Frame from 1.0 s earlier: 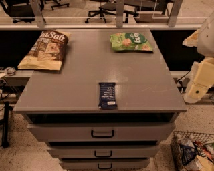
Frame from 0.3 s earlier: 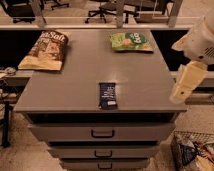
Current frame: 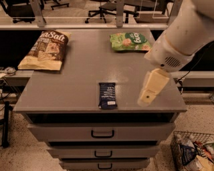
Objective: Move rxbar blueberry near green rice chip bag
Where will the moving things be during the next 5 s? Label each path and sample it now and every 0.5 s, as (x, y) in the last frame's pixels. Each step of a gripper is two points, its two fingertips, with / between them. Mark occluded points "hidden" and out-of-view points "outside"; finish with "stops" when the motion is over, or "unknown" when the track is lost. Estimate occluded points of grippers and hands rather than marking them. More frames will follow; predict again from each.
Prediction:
dark blue rxbar blueberry: (108, 96) (108, 96) (108, 96) (108, 96) (108, 96) (105, 98) (104, 100) (116, 85) (122, 78) (126, 74) (136, 65)
robot gripper: (142, 104)/(144, 94) (120, 106)/(123, 95) (101, 111)/(107, 97) (92, 108)/(111, 93) (93, 103)/(113, 90) (95, 101)/(109, 92) (95, 102)/(107, 93) (107, 87)/(118, 79) (112, 80)/(124, 72) (117, 77)/(128, 68) (128, 67)/(138, 60)

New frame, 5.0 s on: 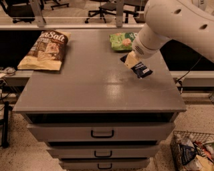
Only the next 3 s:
dark blue rxbar blueberry: (136, 65) (144, 59) (147, 56) (149, 55) stops
robot gripper: (128, 67)/(138, 60) (136, 61)/(146, 53) (140, 57)/(149, 50) (143, 57)/(152, 50) (144, 58)/(153, 50) (144, 60)/(154, 50) (144, 62)/(154, 49)

